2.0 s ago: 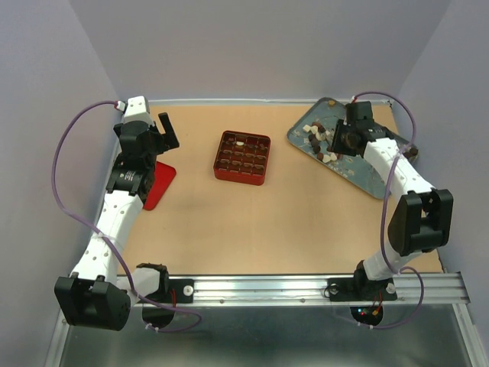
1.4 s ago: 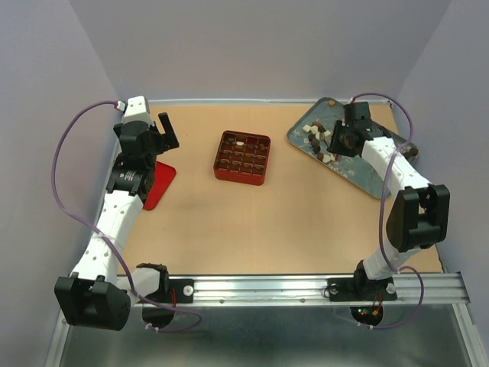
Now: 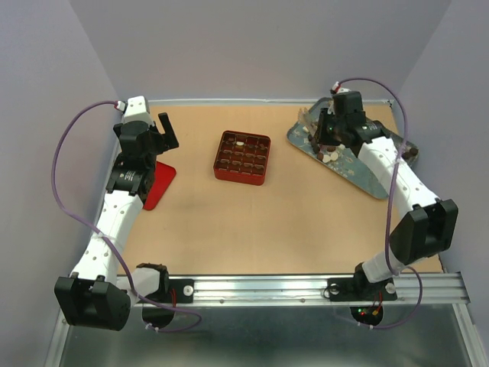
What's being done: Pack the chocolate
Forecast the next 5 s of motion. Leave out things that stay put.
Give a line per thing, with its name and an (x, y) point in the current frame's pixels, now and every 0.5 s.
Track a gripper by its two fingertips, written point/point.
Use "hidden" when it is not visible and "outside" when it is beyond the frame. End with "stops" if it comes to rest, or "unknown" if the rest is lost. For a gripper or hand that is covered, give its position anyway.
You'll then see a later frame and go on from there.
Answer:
metal tongs: (317, 133) (286, 139) (261, 144) (245, 149) (245, 150) (276, 141) (308, 132) (327, 131) (339, 127) (346, 126) (347, 125)
square white chocolate: (304, 117) (269, 126) (243, 134) (228, 143) (227, 149) stops
robot's right gripper: (313, 138)/(318, 138) (262, 156)/(266, 155) (252, 155)/(256, 154) (248, 159)/(253, 157) (247, 156)/(254, 154) (270, 128)/(278, 127) (308, 123)/(316, 122) (331, 120)/(338, 120) (342, 119)/(349, 120) (350, 116)/(356, 117) (350, 114)/(356, 115)

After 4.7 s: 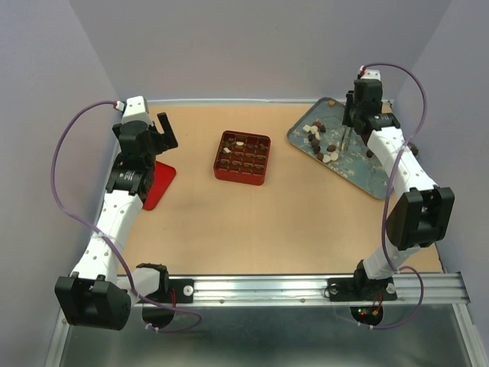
metal tongs: (347, 126) (347, 125) (348, 124) (349, 124) (350, 123) (349, 123) (350, 119) (345, 112) (292, 124) (264, 135) (260, 134)
oval white chocolate: (341, 145) (341, 145) (341, 145) (342, 146) (343, 146) (342, 146) (342, 141) (334, 131) (280, 143) (254, 157) (250, 155)
robot's right gripper: (351, 116)/(357, 117) (350, 113)/(356, 114) (350, 113)/(357, 113) (353, 113)/(360, 113) (353, 111)/(360, 111) (351, 112)/(358, 113) (352, 112)/(357, 112) (357, 97)/(363, 98) (290, 111)/(295, 110) (264, 126)/(269, 124) (259, 122)/(264, 121)

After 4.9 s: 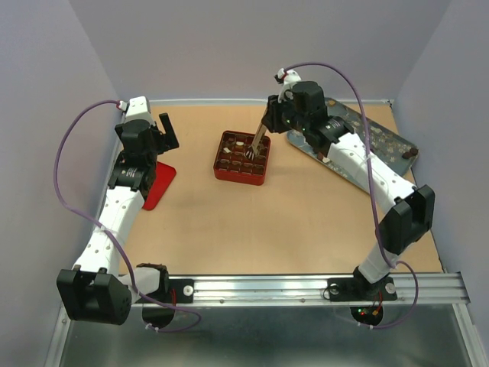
metal tongs: (261, 132) (258, 137) (257, 137) (270, 134) (306, 130) (342, 127) (341, 127) (340, 127) (339, 124) (340, 119) (342, 115)
oval brown chocolate: hidden hidden hidden hidden hidden (331, 148) (332, 148) (332, 148) (331, 146) (328, 139) (326, 134)
robot's right gripper: (261, 121)/(265, 119) (258, 125)/(262, 124) (256, 126)/(262, 124) (261, 117)/(267, 115) (310, 93)/(318, 92) (345, 112)/(353, 112) (343, 116)/(352, 117) (341, 115)/(350, 116) (341, 115)/(347, 116) (343, 110)/(349, 110) (346, 104)/(351, 104)

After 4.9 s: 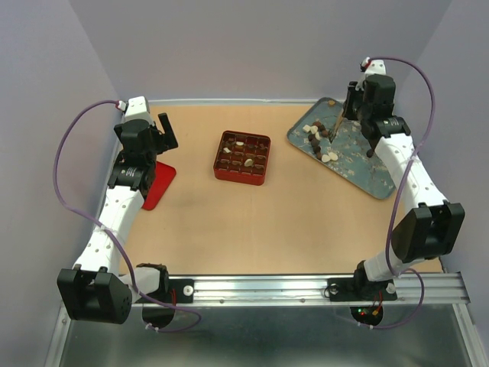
metal tongs: (342, 115) (339, 115) (337, 114) (335, 113) (337, 110) (340, 107) (334, 106) (279, 127) (270, 133) stops
oval brown chocolate: (325, 134) (327, 134) (327, 134) (328, 134) (330, 130) (332, 126) (325, 123) (269, 150) (264, 156) stops
robot's right gripper: (346, 104)/(351, 104) (341, 107)/(347, 107) (338, 102)/(346, 102) (336, 101)/(344, 101) (337, 101)/(342, 101) (340, 99)/(345, 99) (335, 93)/(341, 92) (272, 118)/(277, 116) (269, 123)/(274, 122) stops

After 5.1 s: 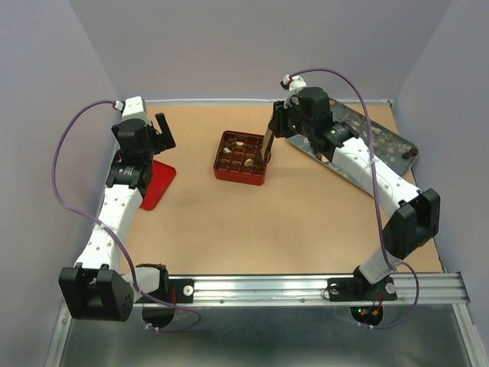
metal tongs: (270, 135) (270, 133) (299, 130) (334, 127) (343, 134) (341, 138) (340, 138) (341, 136) (339, 133) stops
robot's right gripper: (267, 126)/(273, 123) (267, 126)/(273, 123) (288, 107)/(295, 105) (345, 104)/(353, 104) (345, 118)/(355, 118) (341, 125)/(350, 125) (341, 126)/(350, 126) (340, 122)/(348, 121) (338, 118)/(345, 118) (337, 112)/(344, 111) (337, 114)/(344, 114)

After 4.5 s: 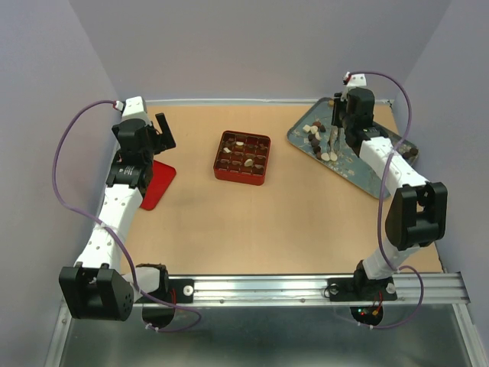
metal tongs: (336, 130) (337, 131) (338, 132) (336, 133) (326, 131) (263, 132) (251, 139) (254, 135) (278, 127) (302, 119) (324, 118)
oval white chocolate: (333, 156) (334, 158) (334, 159) (332, 160) (322, 159) (264, 163) (255, 170) (250, 169) (248, 171) stops
robot's right gripper: (337, 111)/(343, 111) (337, 115)/(344, 115) (340, 116)/(345, 116) (342, 118)/(347, 118) (323, 115)/(328, 115) (257, 122)/(262, 120) (246, 128)/(250, 126) (243, 130)/(247, 128) (239, 126)/(245, 122) (253, 116)/(258, 113) (333, 102)/(340, 102)

